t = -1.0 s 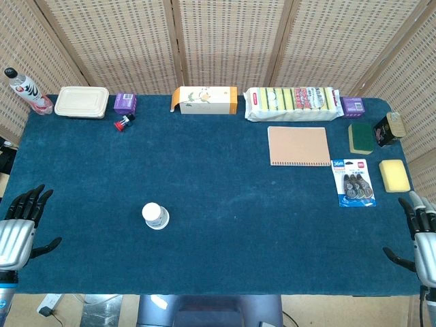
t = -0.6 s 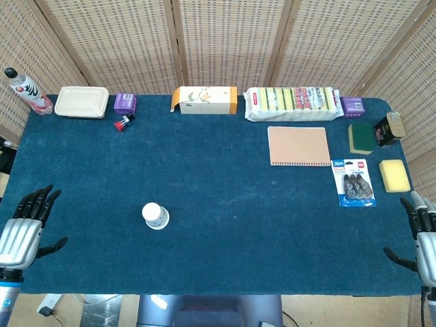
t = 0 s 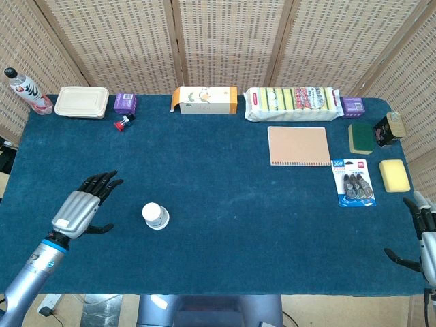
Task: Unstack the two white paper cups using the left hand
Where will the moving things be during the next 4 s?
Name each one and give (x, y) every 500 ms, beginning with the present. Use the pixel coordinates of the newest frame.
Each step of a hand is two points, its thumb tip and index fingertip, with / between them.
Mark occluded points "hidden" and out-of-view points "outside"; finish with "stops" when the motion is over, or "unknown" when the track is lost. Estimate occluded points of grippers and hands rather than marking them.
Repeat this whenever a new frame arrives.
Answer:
white paper cup: (155, 215) (155, 215) (155, 215) (155, 214) (153, 209) (134, 200) (125, 206) (134, 211) (136, 213)
left robot hand: (112, 225)/(123, 181) (136, 225)/(148, 195) (144, 224)/(157, 198) (146, 222)/(156, 199) (144, 219)/(153, 195) (123, 211)/(129, 185) (116, 214)/(122, 191) (126, 218)/(131, 197) (124, 221)/(132, 178)
right robot hand: (385, 249)/(403, 198) (387, 249)/(406, 198) (388, 249)/(409, 198) (388, 249)/(409, 197) (388, 249)/(408, 198) (379, 254)/(394, 202) stops

